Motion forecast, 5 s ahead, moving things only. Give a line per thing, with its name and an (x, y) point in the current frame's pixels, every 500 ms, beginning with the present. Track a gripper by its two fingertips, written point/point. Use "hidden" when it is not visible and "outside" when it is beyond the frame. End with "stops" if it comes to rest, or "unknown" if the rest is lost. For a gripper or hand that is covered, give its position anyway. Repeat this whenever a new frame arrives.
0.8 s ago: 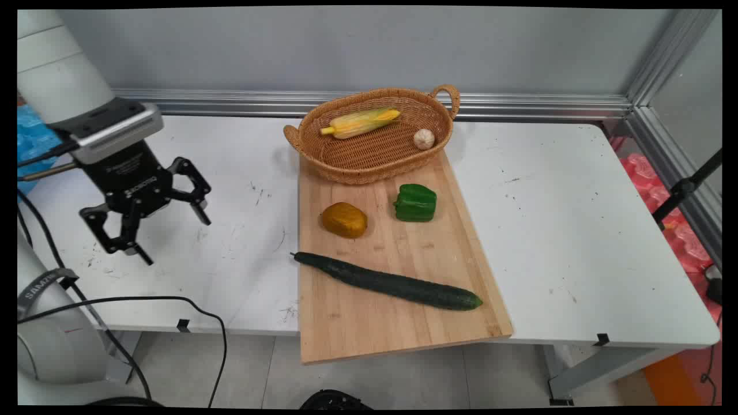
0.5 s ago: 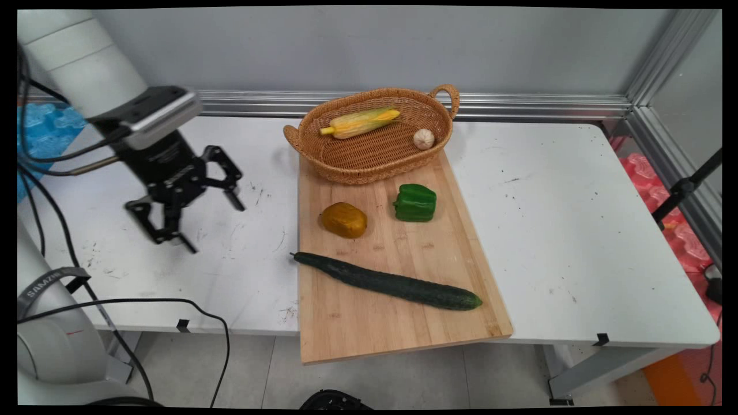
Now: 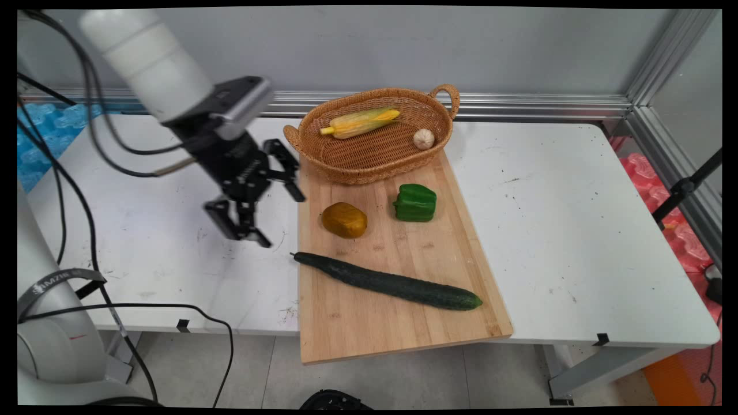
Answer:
long green cucumber: (392, 285) (392, 285) (392, 285) (392, 285) (394, 282) (400, 271) (405, 235) (399, 173) (389, 128) (381, 96) (380, 98)
robot gripper: (269, 246)/(302, 201) (332, 262)/(352, 215) (360, 280)/(375, 235) (380, 293)/(390, 256) (386, 292)/(394, 267) (391, 280)/(396, 261) (399, 246)/(402, 225) (399, 185)/(397, 165) (389, 137)/(385, 120) (381, 103)/(375, 89) (383, 105)/(377, 91)

